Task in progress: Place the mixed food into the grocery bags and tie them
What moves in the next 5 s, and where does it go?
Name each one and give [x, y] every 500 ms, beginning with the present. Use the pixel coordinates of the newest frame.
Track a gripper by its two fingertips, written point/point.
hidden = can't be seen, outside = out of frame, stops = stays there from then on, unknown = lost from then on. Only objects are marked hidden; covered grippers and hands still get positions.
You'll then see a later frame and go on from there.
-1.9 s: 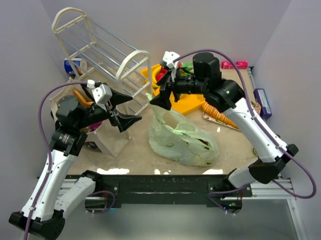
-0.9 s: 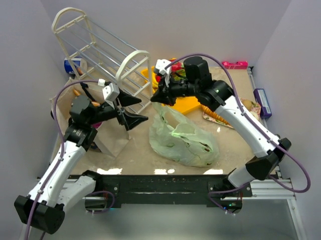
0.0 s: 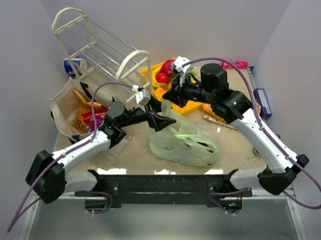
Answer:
light green plastic bag: [181, 139] [183, 140] [182, 138] [181, 138] [170, 131] [168, 131] [167, 131] [166, 131] [166, 132] [166, 132] [169, 124]
robot's left gripper: [172, 107]/[176, 120] [174, 114]/[174, 114] [163, 109]/[163, 109] [162, 109]/[162, 109] [144, 103]/[144, 103] [142, 109]/[142, 109] [141, 104]/[141, 104] [141, 107]/[141, 107] stops
robot's right gripper: [164, 95]/[164, 95] [166, 102]/[178, 89] [177, 126]/[188, 110] [175, 122]/[182, 115] [205, 87]/[206, 87] [210, 96]/[212, 96] [193, 91]/[211, 82] [189, 106]/[199, 86] [190, 104]/[195, 83] [183, 101]/[185, 82] [187, 92]/[187, 92]

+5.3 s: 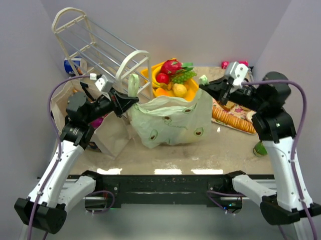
light green plastic bag: [171, 119] [172, 130] [172, 139] [171, 141] stops
robot's left gripper: [138, 99]/[138, 99] [147, 116]/[147, 116] [164, 120]/[164, 120] [163, 118]/[164, 121] [161, 118]/[162, 127] [162, 116]/[164, 123] [164, 119]/[164, 120] [164, 120]/[164, 120] [164, 126]/[164, 126] [164, 127]/[164, 127] [164, 122]/[164, 122]
robot's right gripper: [200, 84]/[200, 84] [197, 98]/[197, 97] [167, 115]/[167, 114] [158, 116]/[158, 116] [155, 113]/[155, 113] [153, 112]/[153, 112] [154, 112]/[154, 112] [155, 111]/[161, 102] [159, 97]/[167, 90] [160, 103]/[161, 102] [168, 113]/[168, 112]

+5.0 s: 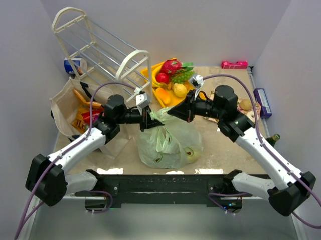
robot's left gripper: [164, 123]/[164, 123] [163, 124]/[163, 124] [159, 125]/[160, 127] [153, 122]/[158, 129] [150, 111]/[157, 121] [155, 120]/[161, 129] [162, 129]/[162, 129] [162, 131]/[162, 131] [164, 133]/[164, 133] stops
robot's right gripper: [168, 111]/[168, 111] [165, 133]/[165, 133] [158, 136]/[158, 136] [160, 135]/[160, 135] [160, 136]/[160, 136] [161, 136]/[161, 136] [164, 137]/[164, 137] [164, 135]/[173, 132] [163, 131]/[169, 137] [166, 131]/[172, 143] [163, 128]/[168, 141]

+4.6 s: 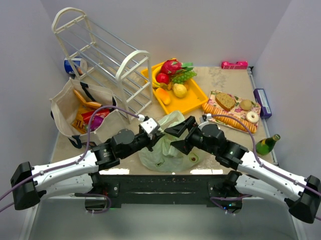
robot's left gripper: [164, 133]/[164, 133] [164, 135]/[164, 135] [164, 137]/[164, 137] [165, 139]/[165, 139] [165, 142]/[167, 145] [152, 117]/[163, 132] [157, 134]/[166, 143] [153, 125]/[161, 132] [164, 125]/[169, 129] [168, 126]/[172, 128] [171, 125]/[173, 127]
robot's right gripper: [165, 130]/[171, 143] [163, 127]/[168, 140] [164, 127]/[168, 138] [165, 130]/[167, 135] [163, 129]/[163, 129] [168, 124]/[168, 124] [169, 116]/[169, 116] [168, 120]/[168, 120] [168, 125]/[168, 125] stops

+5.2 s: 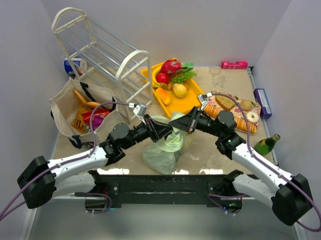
light green plastic bag: [167, 143] [167, 143] [168, 143] [169, 143] [170, 143] [170, 143] [170, 143] [170, 142] [170, 141] [174, 138] [178, 136]
robot's left gripper: [173, 126]/[173, 126] [172, 127]/[172, 127] [170, 125]/[170, 125] [170, 126]/[170, 126] [171, 125]/[171, 125] [172, 125]/[172, 125] [172, 126]/[172, 126] [173, 125]/[173, 125] [168, 120]/[168, 120] [153, 109]/[153, 109] [145, 113]/[145, 113]
robot's right gripper: [169, 124]/[169, 124] [169, 125]/[170, 126] [173, 130]/[177, 131] [181, 135]/[188, 134] [188, 142]/[191, 140] [186, 146]/[190, 144] [179, 149]/[183, 146] [179, 145]/[181, 144] [186, 142]/[186, 142] [204, 129]/[204, 129] [213, 121]/[213, 121]

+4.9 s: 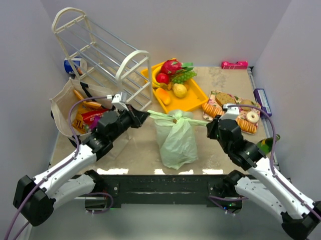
robot's left gripper: [148, 112]/[148, 112] [136, 116]/[136, 116] [127, 121]/[127, 121] [129, 121]/[129, 121] [130, 122]/[130, 122] [134, 121]/[134, 121] [127, 109]/[142, 118] [110, 95]/[128, 100] [94, 97]/[113, 98] [93, 98]/[113, 101] [134, 103]/[146, 116]
robot's right gripper: [209, 124]/[209, 124] [213, 117]/[214, 117] [208, 115]/[208, 115] [213, 114]/[213, 114] [215, 118]/[215, 118] [218, 117]/[219, 117] [219, 101]/[239, 104] [183, 112]/[198, 106] [170, 128]/[184, 119] [175, 132]/[178, 130] [173, 128]/[173, 128]

